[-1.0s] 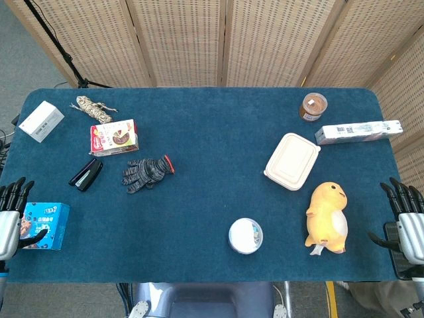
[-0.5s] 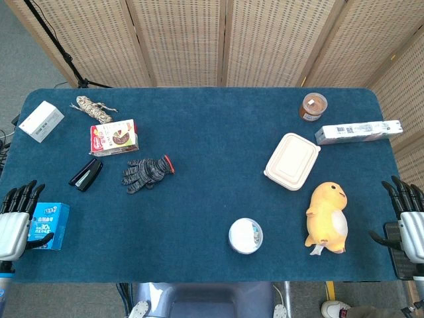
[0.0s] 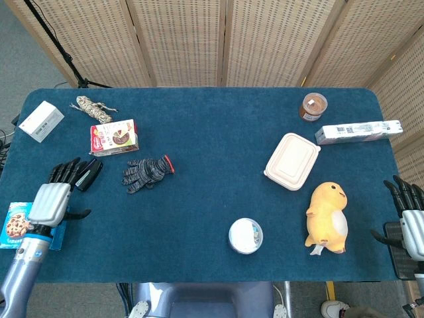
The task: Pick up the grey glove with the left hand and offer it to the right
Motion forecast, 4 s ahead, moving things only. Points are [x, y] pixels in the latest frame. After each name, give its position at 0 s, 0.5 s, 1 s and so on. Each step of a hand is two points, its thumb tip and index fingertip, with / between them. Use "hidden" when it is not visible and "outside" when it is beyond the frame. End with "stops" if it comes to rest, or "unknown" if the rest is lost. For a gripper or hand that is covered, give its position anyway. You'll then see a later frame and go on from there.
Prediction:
grey knit glove with red cuff: [147, 173] [147, 173] [148, 172] [152, 173] [164, 170] [194, 173] [212, 175] [218, 177] [222, 178]
left robot hand: [90, 211]/[87, 162] [131, 193]/[132, 150] [151, 189]/[153, 157] [150, 185]/[155, 164] [158, 182]/[167, 160] [184, 182]/[200, 162] [202, 183]/[219, 163] [207, 186]/[224, 165] [211, 188]/[228, 166]
right robot hand: [372, 231]/[385, 181] [375, 229]/[390, 180] [379, 227]/[395, 178] [377, 228]/[393, 179] [358, 234]/[362, 184] [315, 228]/[306, 182] [286, 230]/[274, 184] [273, 230]/[261, 185] [263, 231]/[251, 186]

